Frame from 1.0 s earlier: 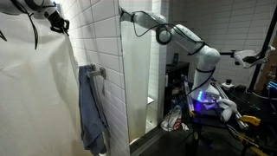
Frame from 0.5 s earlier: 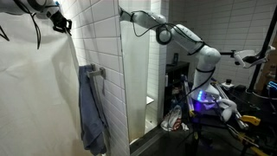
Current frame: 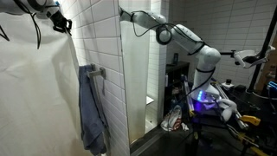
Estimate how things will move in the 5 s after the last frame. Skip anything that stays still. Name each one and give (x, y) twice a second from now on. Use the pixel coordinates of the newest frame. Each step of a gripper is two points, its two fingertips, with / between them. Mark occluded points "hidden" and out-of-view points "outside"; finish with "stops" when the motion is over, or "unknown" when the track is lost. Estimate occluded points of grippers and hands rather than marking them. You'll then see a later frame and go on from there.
white shower curtain: (39, 86) (39, 86) (39, 85) (37, 85) (36, 84) (35, 84) stops
black two-finger gripper: (70, 35)/(71, 35) (70, 35)/(72, 35) (69, 35)/(74, 34) (67, 34)/(76, 31) (64, 33)/(75, 29) (57, 33)/(71, 28) (44, 33)/(60, 30) (37, 32)/(54, 30) (35, 31)/(53, 30) (38, 34)/(55, 32) (39, 38)/(55, 37)

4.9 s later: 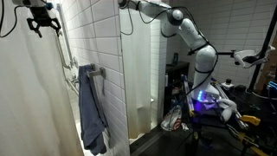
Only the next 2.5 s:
black two-finger gripper: (41, 37)/(58, 36) (34, 41)/(46, 40) (27, 46)/(34, 44) (20, 51)/(22, 48) (13, 62)/(16, 60) (7, 73)/(10, 71)

